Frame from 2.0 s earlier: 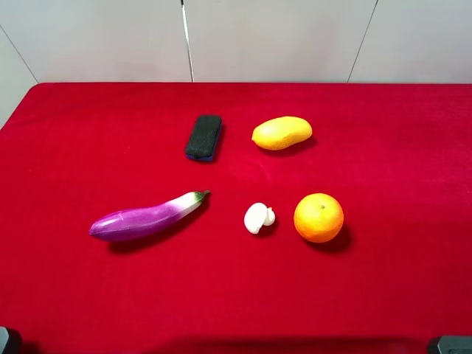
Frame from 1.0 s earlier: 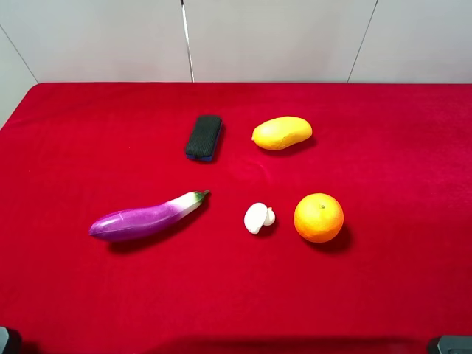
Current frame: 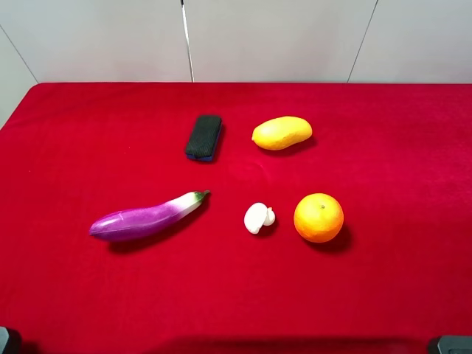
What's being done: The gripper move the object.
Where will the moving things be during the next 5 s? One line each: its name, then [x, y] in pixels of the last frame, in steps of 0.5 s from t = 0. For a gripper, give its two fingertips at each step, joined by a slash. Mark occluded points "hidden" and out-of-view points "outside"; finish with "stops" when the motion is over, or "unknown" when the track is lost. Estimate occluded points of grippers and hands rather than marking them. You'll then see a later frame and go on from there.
black robot gripper: outside outside outside [379, 153]/[378, 146] [291, 160]/[294, 155] [206, 179]/[210, 174] [168, 200]/[171, 192] [154, 219]/[157, 209] [141, 238]/[144, 225] [138, 241]/[142, 222] [138, 240]/[142, 215]

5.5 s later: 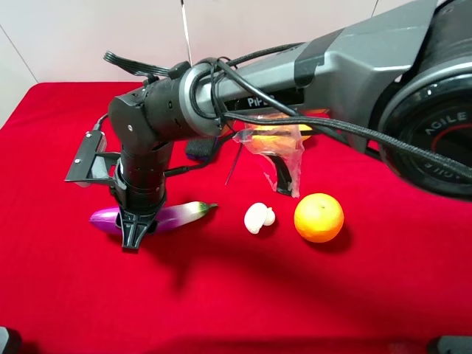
purple eggplant: [150, 219] [151, 218] [142, 201] [156, 171] [195, 130] [240, 98] [302, 77] [344, 82] [362, 101] [359, 120] [356, 137]
black robot gripper: [137, 240]/[142, 208] [137, 238]/[141, 207] [127, 222]/[133, 191] [139, 192]/[147, 162] [172, 146]/[186, 118] [216, 110]/[233, 86] [276, 82]/[298, 63] [318, 81]/[340, 69] [336, 97]/[360, 88] [335, 115]/[358, 107] [333, 130]/[355, 124]

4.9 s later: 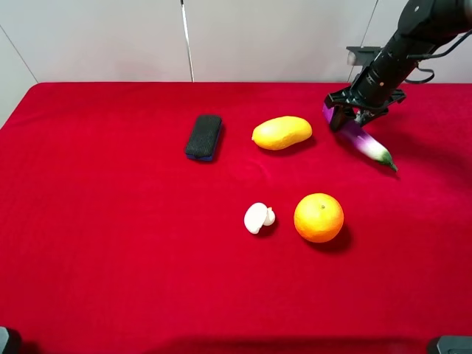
black robot gripper: [333, 130]/[355, 124] [331, 132]/[354, 126] [330, 128]/[358, 123] [328, 121]/[365, 116] [346, 104]/[389, 100] [365, 91]/[414, 88] outside outside outside outside outside

